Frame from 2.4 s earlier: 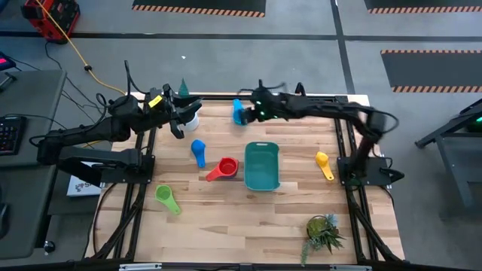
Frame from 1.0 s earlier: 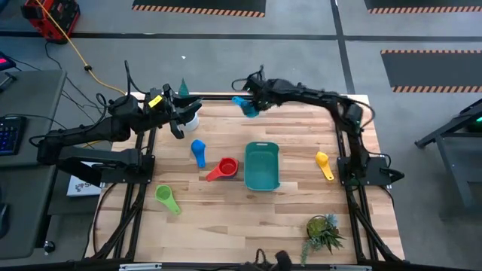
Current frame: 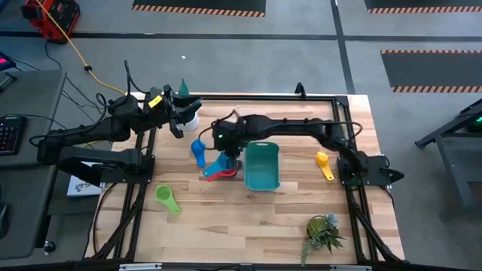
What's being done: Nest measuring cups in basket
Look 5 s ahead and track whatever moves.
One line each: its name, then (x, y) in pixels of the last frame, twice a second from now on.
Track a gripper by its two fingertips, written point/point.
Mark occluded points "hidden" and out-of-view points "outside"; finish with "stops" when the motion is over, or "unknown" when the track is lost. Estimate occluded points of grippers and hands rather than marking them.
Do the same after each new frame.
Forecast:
robot's left gripper: (199, 97)/(201, 103) (199, 97)/(201, 103) (199, 97)/(201, 103) (199, 97)/(201, 103) (199, 97)/(201, 103) (199, 97)/(201, 103) (205, 123)/(204, 130) (168, 184)/(168, 190) (162, 198)/(161, 203) stops
robot's right gripper: (226, 154)/(226, 154) (228, 157)/(228, 157) (228, 158)/(228, 157) (228, 158)/(228, 158) (228, 161)/(229, 154) (245, 157)/(246, 149) (260, 154)/(263, 149) (261, 149)/(265, 145) stops

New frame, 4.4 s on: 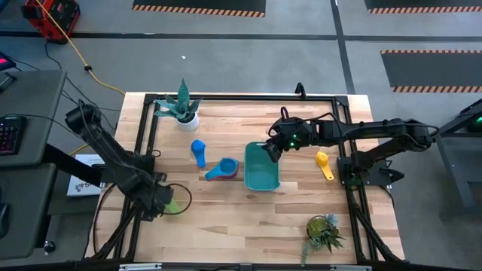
green measuring cup: (167, 198) (169, 200) (187, 192) (205, 167) (215, 154) (216, 161) (222, 166) (226, 170) (227, 173) stops
robot's left gripper: (161, 198)/(160, 203) (162, 197)/(161, 201) (179, 193)/(178, 193) (207, 155)/(207, 155) (211, 154)/(211, 154) (213, 155)/(213, 155) (218, 163)/(218, 163) (222, 167)/(220, 167) (225, 165)/(222, 166) (213, 157)/(213, 157) (209, 164)/(209, 164)
robot's right gripper: (262, 147)/(266, 142) (262, 147)/(266, 142) (262, 147)/(266, 142) (260, 146)/(264, 141) (253, 139)/(256, 135) (253, 140)/(257, 135) (254, 140)/(257, 135) (254, 139)/(258, 134) (254, 139)/(258, 135) (248, 149)/(251, 145) (237, 175)/(238, 174)

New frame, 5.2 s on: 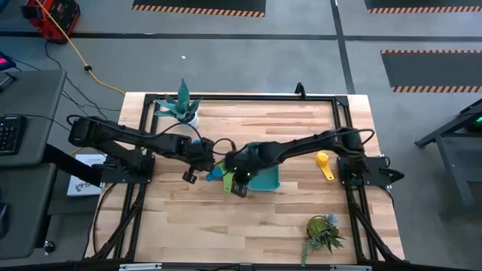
robot's left gripper: (208, 165)/(208, 165) (208, 172)/(208, 172) (214, 180)/(214, 180) (215, 184)/(215, 184) (213, 183)/(213, 183) (210, 179)/(210, 179) (213, 185)/(213, 185) (218, 185)/(218, 185) (212, 177)/(212, 177) (209, 140)/(209, 140) (220, 125)/(220, 125)
robot's right gripper: (235, 181)/(235, 181) (234, 186)/(234, 186) (230, 184)/(230, 184) (230, 184)/(230, 184) (228, 183)/(228, 183) (230, 186)/(230, 186) (226, 189)/(226, 189) (226, 185)/(226, 185) (251, 175)/(251, 175) (276, 167)/(276, 167) (279, 150)/(279, 150)

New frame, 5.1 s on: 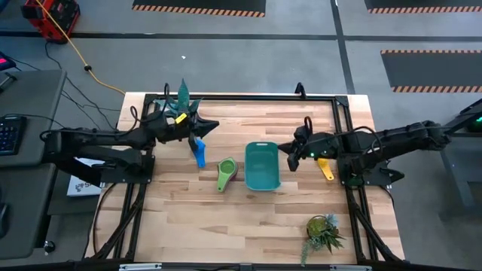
robot's left gripper: (219, 123)/(219, 123) (206, 116)/(206, 116) (193, 115)/(193, 115) (193, 115)/(193, 115) (193, 113)/(193, 113) (193, 112)/(193, 112) (197, 138)/(197, 140) (200, 158)/(199, 168) (203, 159)/(203, 170) (203, 161)/(203, 165) (205, 161)/(205, 161)
robot's right gripper: (278, 146)/(278, 146) (280, 120)/(280, 120) (291, 132)/(299, 127) (317, 175)/(327, 172) (318, 177)/(329, 174) (295, 166)/(305, 164) (277, 131)/(286, 128) (279, 129)/(288, 126) stops

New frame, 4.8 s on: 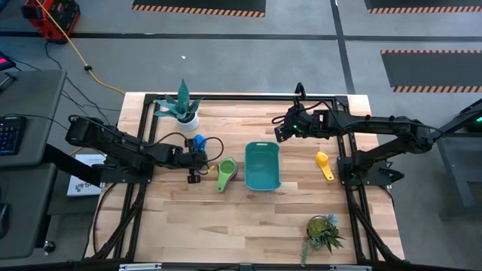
dark blue measuring cup: (199, 148) (199, 148) (211, 156) (212, 159) (224, 170) (226, 169) (224, 165) (224, 166) (224, 169) stops
robot's left gripper: (203, 161)/(203, 161) (203, 154)/(203, 154) (208, 148)/(208, 148) (199, 155)/(199, 155) (211, 167)/(211, 167) (211, 168)/(211, 168) (210, 163)/(210, 163) (212, 165)/(212, 165) (212, 173)/(214, 174) (208, 174)/(211, 175) (212, 176)/(213, 176)

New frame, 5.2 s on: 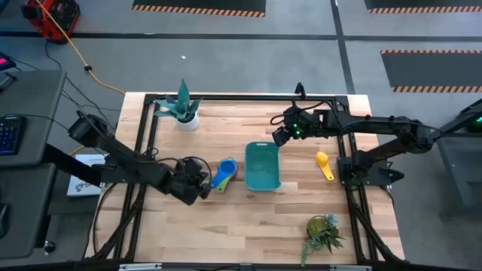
yellow measuring cup: (324, 164) (324, 164) (324, 164) (324, 164) (324, 164) hidden (325, 163) (318, 160) (305, 154) (276, 148) (246, 165)
robot's left gripper: (208, 173)/(208, 173) (212, 181)/(212, 181) (217, 183)/(217, 183) (210, 171)/(210, 171) (218, 158)/(218, 158) (222, 142)/(222, 142) (220, 141)/(220, 141) (196, 123)/(196, 123) (191, 118)/(191, 118) (191, 116)/(191, 116) (188, 108)/(188, 108)
robot's right gripper: (275, 133)/(283, 128) (274, 132)/(283, 127) (274, 132)/(283, 127) (282, 140)/(290, 135) (315, 183)/(323, 177) (323, 182)/(331, 175) (327, 181)/(333, 177) (331, 177)/(331, 177) (312, 170)/(312, 170) (283, 166)/(283, 166) (248, 184)/(248, 184)

